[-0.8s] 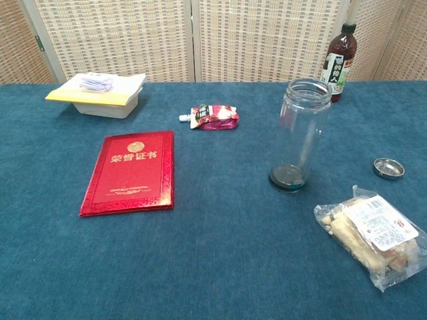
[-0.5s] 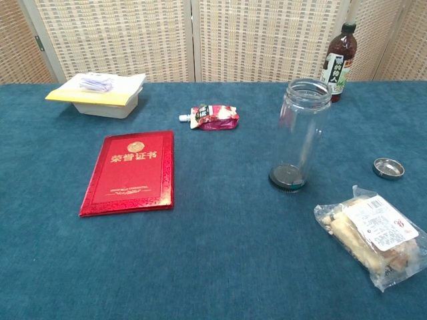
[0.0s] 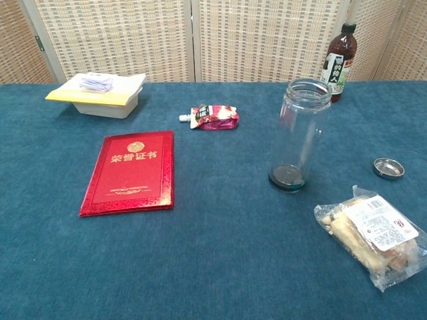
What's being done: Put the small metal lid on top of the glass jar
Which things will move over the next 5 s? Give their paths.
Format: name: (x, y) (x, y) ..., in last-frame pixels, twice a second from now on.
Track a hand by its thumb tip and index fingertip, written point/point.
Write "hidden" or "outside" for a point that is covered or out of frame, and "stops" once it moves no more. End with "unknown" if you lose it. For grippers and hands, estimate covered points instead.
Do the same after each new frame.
small round metal lid: (388, 169) (388, 169) (388, 169) (388, 169) (388, 169) (388, 169) (388, 169) (388, 169) (389, 168) (390, 160) (387, 113)
grey and black robot hand: outside outside (426, 143)/(415, 137) (426, 145)/(415, 140) (426, 149)/(413, 144) (424, 154)/(409, 149) (415, 159)/(400, 155) (405, 164)/(392, 160) (400, 164)/(390, 164) (396, 153)/(392, 157) (394, 102)/(388, 109)

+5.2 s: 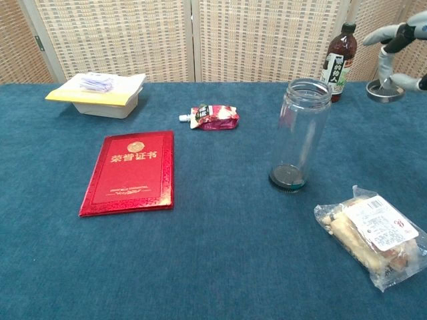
small round metal lid: (385, 91) (339, 65) (316, 80) (309, 92) stops
grey and black robot hand: (392, 78)/(386, 85) (347, 50)/(342, 59) (322, 66)/(317, 74) (320, 77)/(312, 81) (343, 64)/(319, 51) (348, 86)/(319, 72) (349, 101)/(322, 86) (349, 106)/(322, 91) (342, 98)/(314, 83) outside outside

